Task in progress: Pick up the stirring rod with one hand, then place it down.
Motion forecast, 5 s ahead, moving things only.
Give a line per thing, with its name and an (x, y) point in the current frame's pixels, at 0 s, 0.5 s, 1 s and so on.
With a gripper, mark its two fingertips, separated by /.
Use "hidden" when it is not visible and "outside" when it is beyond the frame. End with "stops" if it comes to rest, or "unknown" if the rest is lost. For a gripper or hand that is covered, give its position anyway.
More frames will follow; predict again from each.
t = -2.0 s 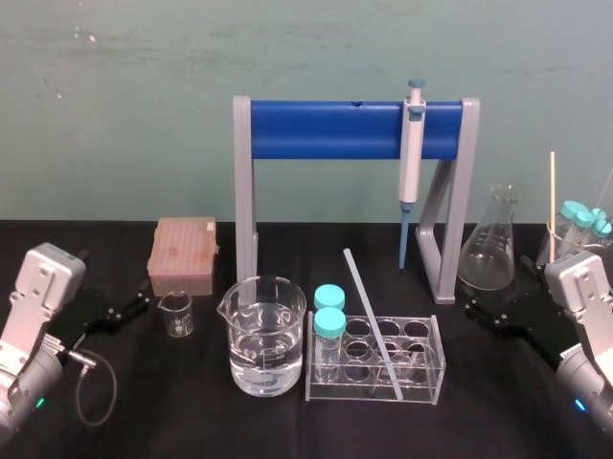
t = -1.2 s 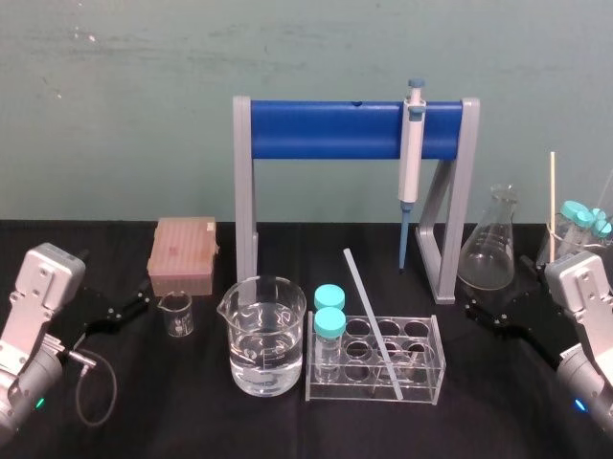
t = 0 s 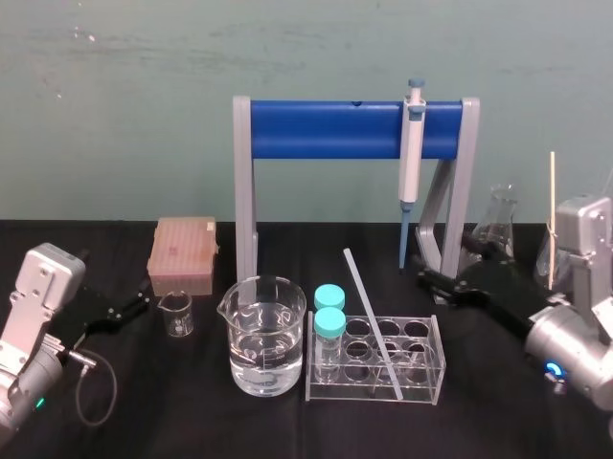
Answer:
white stirring rod: (373, 324) (373, 324) (373, 324) (373, 324) (373, 324) (372, 325) (372, 314) (385, 291) (408, 215) (417, 190) (417, 191)
robot's right gripper: (405, 258)/(451, 238) (347, 289)/(387, 260) (322, 294)/(362, 263) (321, 294)/(360, 263) (328, 287)/(352, 268) (341, 281)/(346, 276) (345, 271)/(349, 268) (369, 244)/(373, 240) (402, 156)/(407, 153) (412, 137)/(417, 133) (410, 140)/(414, 137)

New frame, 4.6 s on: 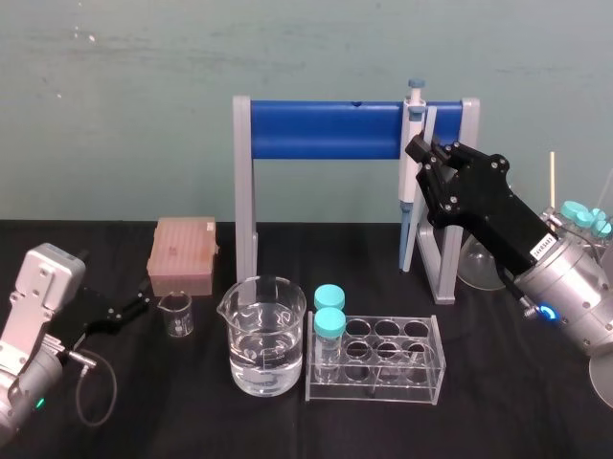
white stirring rod: (419, 188) (416, 191) (414, 194) (413, 196) (411, 198) (410, 200) (402, 228) (394, 255) (386, 283) (379, 302) (380, 315)
robot's right gripper: (412, 137)/(416, 134) (408, 141)/(413, 138) (406, 143)/(410, 140) (405, 145)/(409, 142) (403, 147)/(408, 144) (401, 150)/(405, 147) (393, 169)/(397, 166) (383, 227)/(386, 223) (372, 237)/(376, 234) (363, 258)/(367, 255) (363, 269)/(366, 266)

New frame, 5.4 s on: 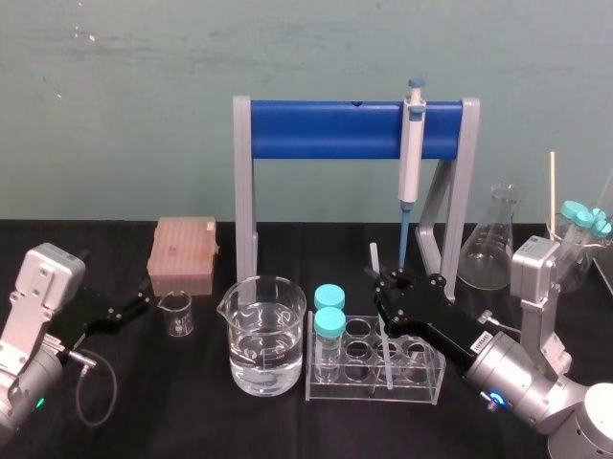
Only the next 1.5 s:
robot's right gripper: (364, 269)/(368, 267) (354, 272)/(371, 258) (352, 268)/(389, 242) (473, 245)/(529, 235)

